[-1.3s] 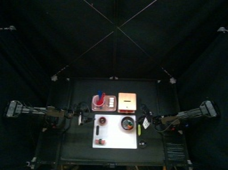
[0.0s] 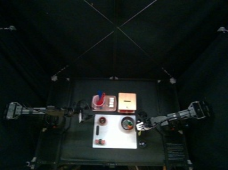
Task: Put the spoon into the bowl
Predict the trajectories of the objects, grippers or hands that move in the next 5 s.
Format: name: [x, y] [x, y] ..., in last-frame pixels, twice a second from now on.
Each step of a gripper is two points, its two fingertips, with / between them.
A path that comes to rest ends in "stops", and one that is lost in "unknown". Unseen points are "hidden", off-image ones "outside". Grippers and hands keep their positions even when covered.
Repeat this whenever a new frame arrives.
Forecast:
black spoon with green handle: [140, 127] [139, 127] [138, 126] [136, 125] [135, 124] [131, 127] stops
robot's right gripper: [136, 130]/[142, 129] [135, 131]/[142, 129] [136, 131]/[141, 130] [137, 128]/[141, 126] [135, 129]/[139, 127] [131, 131]/[134, 129] [131, 128]/[134, 127] [130, 130]/[133, 129] [130, 130]/[133, 129] [129, 129]/[134, 127] [130, 127]/[136, 125]

